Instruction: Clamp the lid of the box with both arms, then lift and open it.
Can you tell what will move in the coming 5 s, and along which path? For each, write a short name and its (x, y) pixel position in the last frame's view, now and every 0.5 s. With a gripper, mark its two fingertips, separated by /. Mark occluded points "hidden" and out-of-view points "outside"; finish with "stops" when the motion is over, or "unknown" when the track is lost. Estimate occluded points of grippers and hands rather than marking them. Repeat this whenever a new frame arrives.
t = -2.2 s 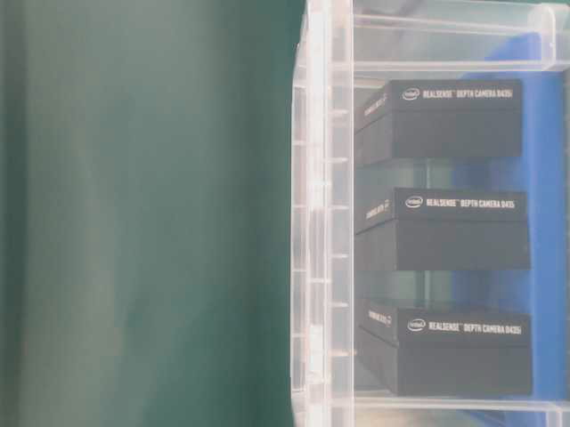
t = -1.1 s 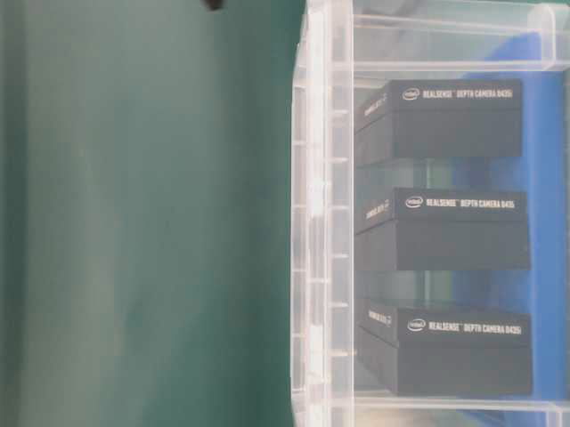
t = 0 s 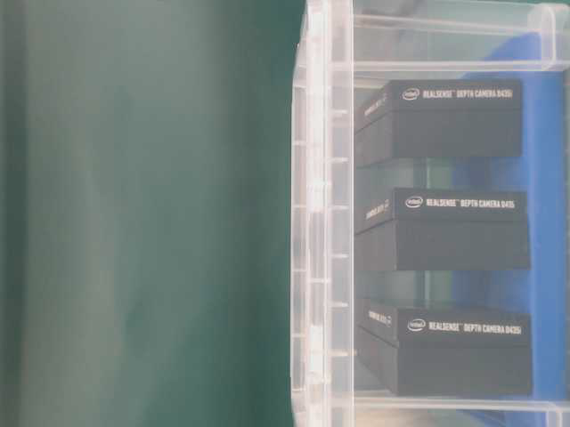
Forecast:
right gripper: outside outside outside outside (368, 12)/(353, 8) (372, 22)/(355, 21) (371, 24)/(359, 23) (368, 24)/(362, 24) (361, 25)/(355, 25) (349, 24)/(344, 24) (348, 25)/(342, 25)

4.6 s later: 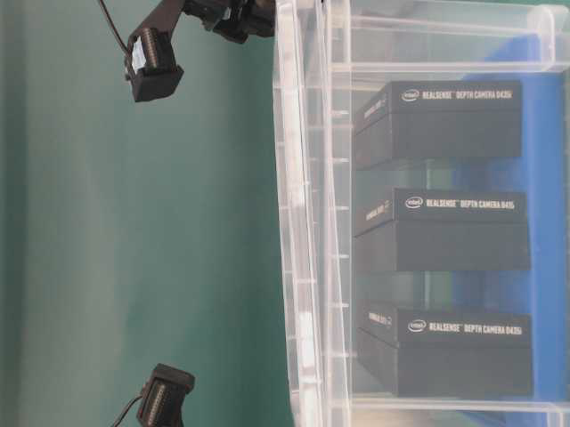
clear plastic lid: (302, 231) (301, 232) (301, 233) (301, 232) (299, 232) (294, 233) (294, 238) (305, 244) (311, 244) stops
clear plastic storage box: (441, 236) (441, 236) (441, 236) (441, 236) (441, 236) (441, 237) (441, 242) (443, 250) stops
right gripper: (349, 24)/(344, 24) (347, 25)/(342, 25) (346, 26)/(341, 26) (348, 25)/(342, 25) (348, 25)/(343, 25) (347, 26)/(342, 26) (348, 30)/(341, 30) (353, 32)/(342, 34) (353, 18)/(334, 29) (361, 21)/(343, 30) (372, 28)/(354, 32)

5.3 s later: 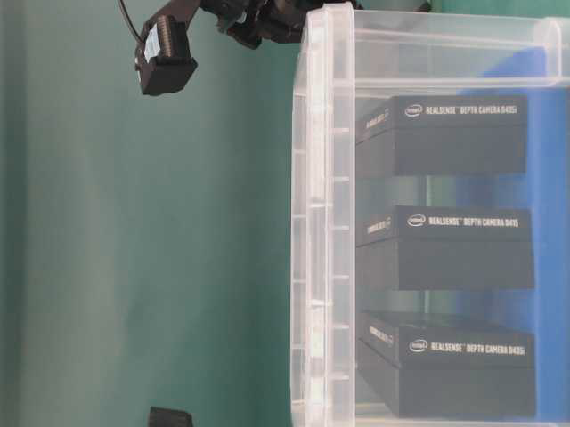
clear plastic lid: (313, 244) (311, 241) (309, 239) (282, 233) (262, 231) (250, 229) (239, 226) (228, 221) (229, 219) (304, 218) (420, 219)
right gripper: (370, 28)/(358, 31) (370, 26)/(361, 28) (370, 24)/(364, 25) (347, 19)/(342, 19) (331, 14)/(326, 16) outside outside outside outside outside outside

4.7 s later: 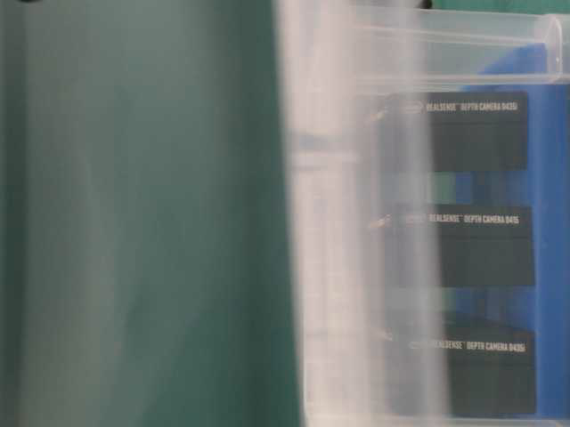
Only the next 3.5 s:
clear plastic lid: (363, 217) (453, 220) (536, 222) hidden hidden hidden hidden hidden

